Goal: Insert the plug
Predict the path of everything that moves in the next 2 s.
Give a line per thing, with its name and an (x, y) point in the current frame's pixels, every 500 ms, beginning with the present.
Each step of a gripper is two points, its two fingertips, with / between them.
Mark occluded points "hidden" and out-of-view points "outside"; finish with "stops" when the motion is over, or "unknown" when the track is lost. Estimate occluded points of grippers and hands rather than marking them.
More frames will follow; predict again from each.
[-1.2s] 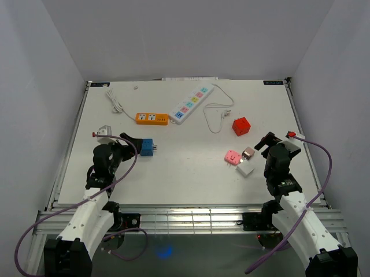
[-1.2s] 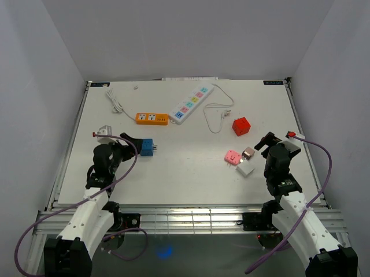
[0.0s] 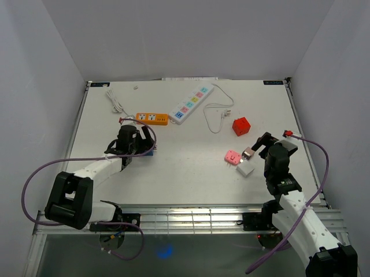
blue cube plug adapter: (148, 147) (148, 147) (160, 146) (174, 144) (187, 141)
robot's left gripper: (137, 146)/(153, 141) (140, 144)/(152, 141) (153, 141)/(164, 141) (174, 138)/(183, 144) (184, 135)/(193, 143)
robot's right gripper: (260, 138)/(277, 147) (259, 138)/(276, 146) (229, 137)/(245, 138) (204, 130)/(216, 131) (192, 135)/(204, 138)

